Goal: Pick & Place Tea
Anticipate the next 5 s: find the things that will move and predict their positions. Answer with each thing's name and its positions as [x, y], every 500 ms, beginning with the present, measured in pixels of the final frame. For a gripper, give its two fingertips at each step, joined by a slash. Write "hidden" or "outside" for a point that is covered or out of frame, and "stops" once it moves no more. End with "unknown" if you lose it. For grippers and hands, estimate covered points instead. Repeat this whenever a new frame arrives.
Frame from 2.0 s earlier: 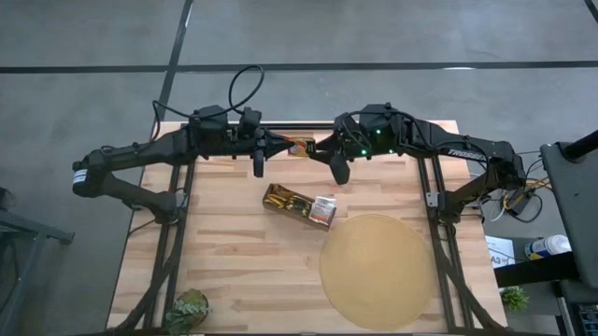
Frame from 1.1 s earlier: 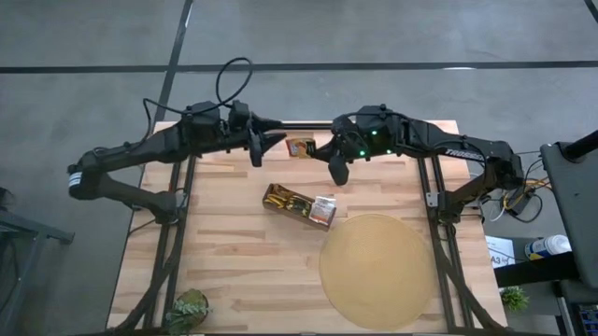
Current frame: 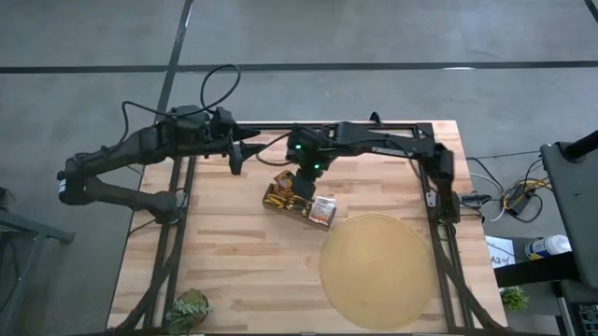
orange tea packet: [285, 180] [282, 184] [279, 188] [279, 190] [278, 191] stops
robot's left gripper: [260, 131]/[265, 142] [242, 129]/[248, 140] stops
robot's right gripper: [298, 183]/[298, 183] [290, 188]/[290, 188] [292, 188]/[292, 188] [294, 190]/[294, 190] [294, 192]/[294, 192] [293, 192]/[294, 191] [292, 190]/[293, 185] [288, 186]/[288, 186] [283, 196]/[283, 196] [278, 188]/[278, 188] [277, 190]/[277, 190]

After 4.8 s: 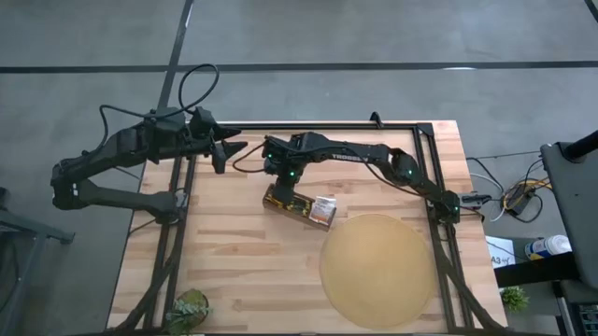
robot's left gripper: [240, 129]/[246, 140] [241, 130]/[243, 135] [251, 134]/[251, 134] [258, 148]/[258, 148] [259, 149]/[259, 149] [260, 162]/[260, 162] [245, 173]/[245, 173] [241, 178]/[241, 178] [242, 185]/[242, 185] stops
robot's right gripper: [279, 191]/[279, 191] [272, 187]/[272, 187] [268, 188]/[268, 188] [294, 181]/[294, 181] [325, 172]/[325, 172] [337, 190]/[337, 190] [348, 193]/[348, 193] [359, 200]/[359, 200] [370, 202]/[369, 201] [372, 203]/[372, 203] [376, 201]/[376, 201]

